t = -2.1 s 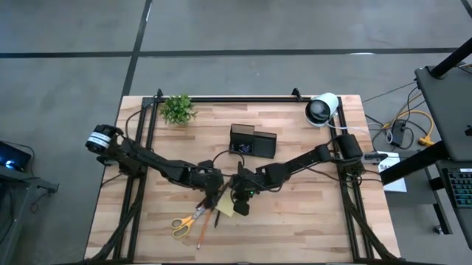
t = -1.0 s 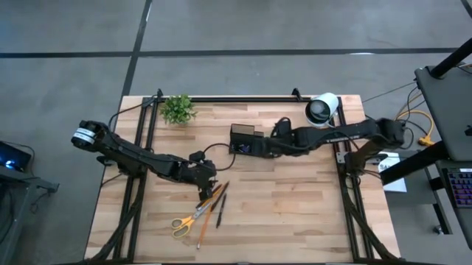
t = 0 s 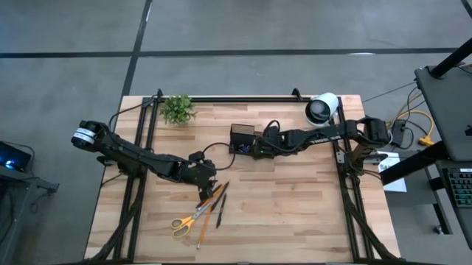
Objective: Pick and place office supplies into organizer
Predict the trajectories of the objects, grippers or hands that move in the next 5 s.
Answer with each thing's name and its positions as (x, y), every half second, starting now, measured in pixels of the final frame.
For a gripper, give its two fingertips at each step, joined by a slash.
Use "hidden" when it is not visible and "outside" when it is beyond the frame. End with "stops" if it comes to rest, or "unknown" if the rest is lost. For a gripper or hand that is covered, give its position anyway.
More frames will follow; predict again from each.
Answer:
robot's left gripper: (217, 173)/(218, 180) (205, 184)/(206, 190) (201, 196)/(202, 202) (204, 196)/(206, 202) (201, 196)/(203, 202) (193, 202)/(196, 207) (194, 207)/(197, 212) (193, 208)/(196, 213) (195, 204)/(199, 209) stops
robot's right gripper: (264, 147)/(269, 146) (262, 170)/(266, 162) (237, 183)/(238, 176) (221, 181)/(222, 177) (223, 185)/(222, 184) (219, 183)/(219, 183) (219, 186)/(219, 186) (219, 182)/(219, 182) (220, 186)/(220, 186) stops

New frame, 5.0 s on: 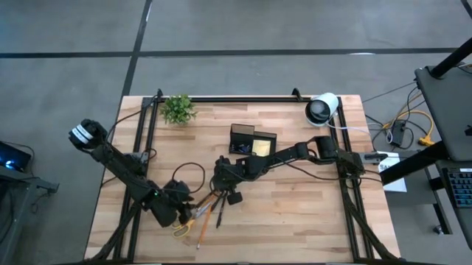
black pen: (201, 202) (190, 188) (178, 174) (178, 173) (181, 177) (193, 193) (192, 196) (192, 197) (192, 197) (195, 191) (197, 191)
robot's left gripper: (195, 202)/(197, 207) (195, 203)/(197, 208) (173, 176)/(178, 180) (173, 169)/(179, 171) (181, 170)/(186, 172) (200, 182)/(203, 185) (178, 194)/(178, 198) (178, 195)/(178, 195) (179, 197)/(179, 197) stops
robot's right gripper: (220, 187)/(220, 186) (221, 187)/(220, 186) (214, 179)/(214, 178) (203, 153)/(204, 152) (208, 151)/(209, 151) (211, 152)/(211, 151) (214, 159)/(214, 159) (213, 160)/(213, 159) (213, 161)/(213, 161) (213, 166)/(213, 166) (223, 187)/(222, 184)

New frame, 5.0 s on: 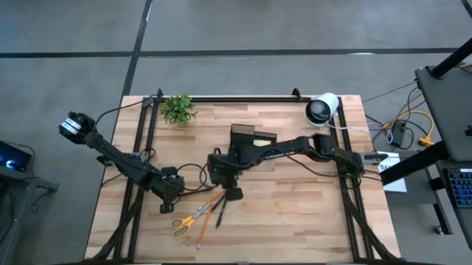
black pen: (197, 191) (199, 191) (201, 191) (202, 191) (202, 191) (204, 192) (205, 192) (208, 193) stops
robot's left gripper: (181, 196)/(181, 197) (184, 196)/(184, 196) (189, 199)/(189, 200) (187, 195)/(187, 196) (189, 196)/(189, 197) (189, 197)/(189, 197) (190, 196)/(191, 196) (195, 197)/(195, 198) (197, 199)/(197, 199) (196, 194)/(196, 195) (196, 195)/(196, 195)
robot's right gripper: (223, 187)/(222, 184) (222, 186)/(221, 180) (222, 185)/(220, 179) (222, 184)/(220, 178) (222, 183)/(221, 177) (227, 183)/(226, 176) (218, 189)/(217, 182) (220, 193)/(220, 187) (222, 189)/(222, 187) (221, 190)/(220, 186) (227, 198)/(224, 189)

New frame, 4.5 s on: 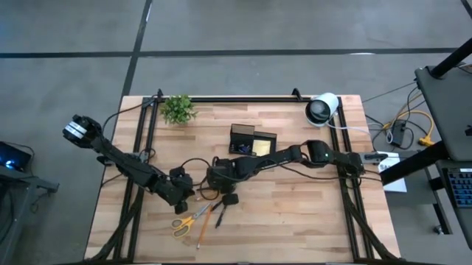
black pen: (209, 188) (210, 191) (212, 194) (212, 193) (214, 196) (216, 192) hidden hidden hidden hidden (245, 132)
black pen: (223, 200) (225, 204) (228, 208) stops
robot's left gripper: (196, 194)/(196, 195) (196, 195)/(196, 195) (197, 195)/(197, 196) (197, 195)/(197, 196) (197, 195)/(197, 196) (197, 194)/(197, 195) (194, 189)/(194, 189) (194, 182)/(194, 183) stops
robot's right gripper: (221, 190)/(220, 186) (227, 198)/(224, 189) (227, 205)/(224, 196) (224, 198)/(223, 189) (227, 198)/(226, 194) (225, 192)/(225, 192) (231, 167)/(231, 167) (262, 121)/(262, 121) (262, 125)/(262, 125) (252, 130)/(251, 126) (246, 185)/(244, 178)

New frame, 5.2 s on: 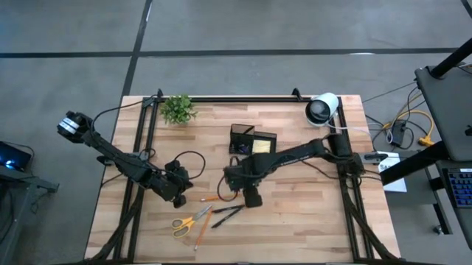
robot's left gripper: (194, 186)/(194, 186) (194, 187)/(195, 187) (194, 187)/(195, 187) (194, 187)/(195, 187) (196, 187)/(196, 187) (198, 188)/(198, 189) (201, 193)/(201, 193) stops

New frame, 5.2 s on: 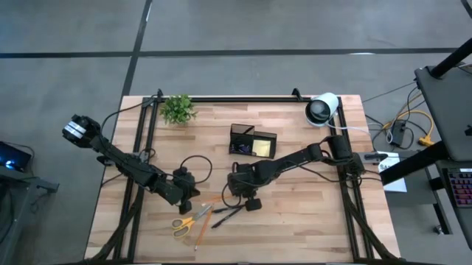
orange pencil: (222, 199) (222, 199) (222, 199) (221, 198) (221, 198) (220, 196) (220, 158) (224, 132) (234, 134) (239, 134) (238, 131)
robot's left gripper: (201, 194)/(201, 194) (202, 201)/(202, 202) (201, 199)/(201, 206) (203, 201)/(203, 208) (203, 201)/(203, 205) (203, 204)/(203, 204) (196, 166)/(196, 166) (201, 115)/(201, 115) (220, 115)/(219, 116) (226, 115)/(224, 119) (199, 147)/(199, 152)
robot's right gripper: (243, 193)/(243, 192) (243, 193)/(243, 193) (242, 193)/(242, 192) (241, 193)/(241, 192) (241, 193)/(241, 192) (242, 192)/(242, 192) (249, 164)/(250, 164) (262, 152)/(262, 151) (262, 152)/(262, 151) (262, 152)/(263, 151) (254, 181)/(254, 181)

